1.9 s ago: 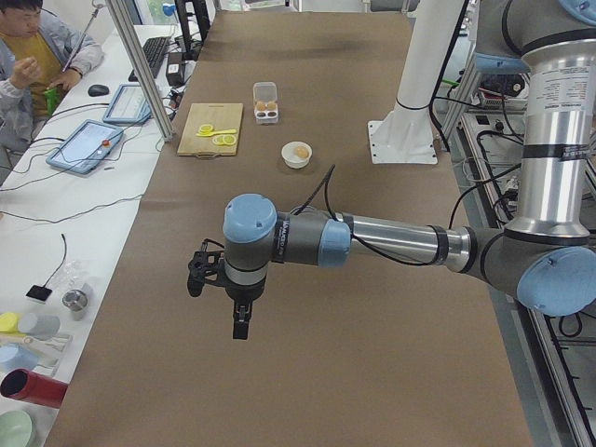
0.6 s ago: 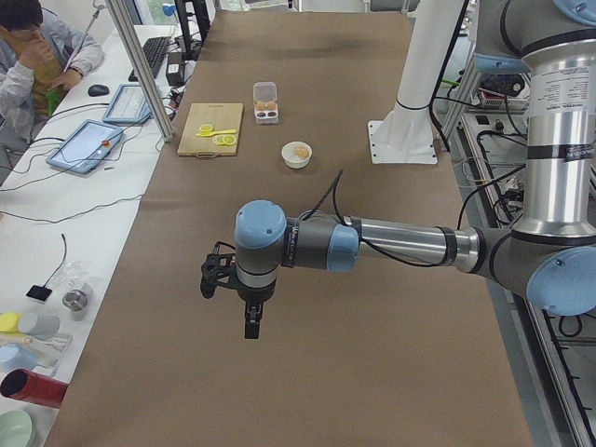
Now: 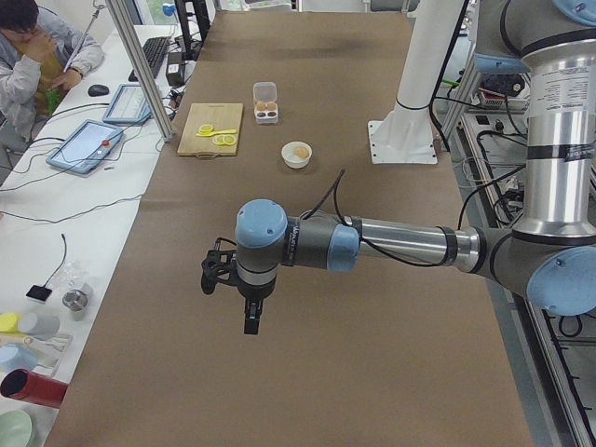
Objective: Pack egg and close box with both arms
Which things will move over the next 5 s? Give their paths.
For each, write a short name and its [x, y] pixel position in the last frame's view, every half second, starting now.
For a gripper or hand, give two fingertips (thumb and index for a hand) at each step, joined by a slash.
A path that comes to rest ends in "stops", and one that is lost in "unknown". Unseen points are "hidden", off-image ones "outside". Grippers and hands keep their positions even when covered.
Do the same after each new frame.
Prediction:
human hand on the left: [34, 35]/[41, 30] [28, 35]/[35, 28] [17, 33]/[28, 19] [27, 69]/[34, 62] [43, 115]/[42, 120] [56, 88]/[60, 96] [91, 86]/[101, 83] [92, 85]/[105, 85] stops
robot's left gripper: [252, 328]/[256, 293] [251, 323]/[256, 288] [245, 280]/[255, 248] [247, 212]/[258, 189] [260, 174]/[274, 159] [282, 158]/[294, 146] [290, 157]/[301, 147] stops
robot's right gripper: [294, 10]/[294, 3] [295, 11]/[295, 5] [294, 14]/[293, 7] [292, 17]/[290, 11] stops

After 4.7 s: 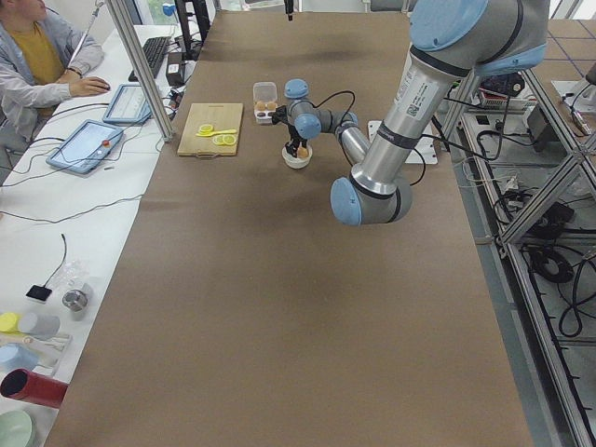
brown egg: [302, 152] [293, 145] [285, 138] [278, 128] [272, 115] [265, 102] [267, 105] [270, 111] [270, 105] [270, 101] [272, 111]
robot's left gripper: [295, 157]/[304, 148] [296, 157]/[303, 150] [290, 150]/[297, 144] [270, 134]/[277, 127] [264, 117]/[271, 112] [261, 103]/[268, 98] [264, 106]/[270, 101] [266, 110]/[273, 105] [266, 107]/[273, 103] [267, 104]/[274, 100] [266, 105]/[276, 99]

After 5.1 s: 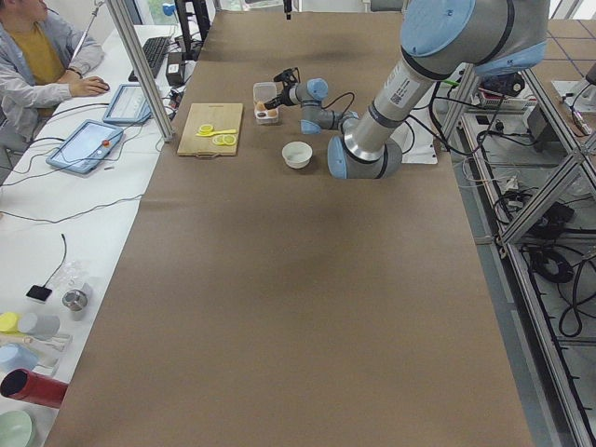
robot's left gripper: [265, 106]/[277, 98] [259, 105]/[270, 97] [241, 126]/[251, 116] [218, 173]/[226, 157] [209, 239]/[220, 217] [239, 291]/[248, 261] [248, 304]/[255, 271] [253, 303]/[259, 270] [258, 314]/[263, 280] [262, 324]/[267, 290] [271, 332]/[274, 298]

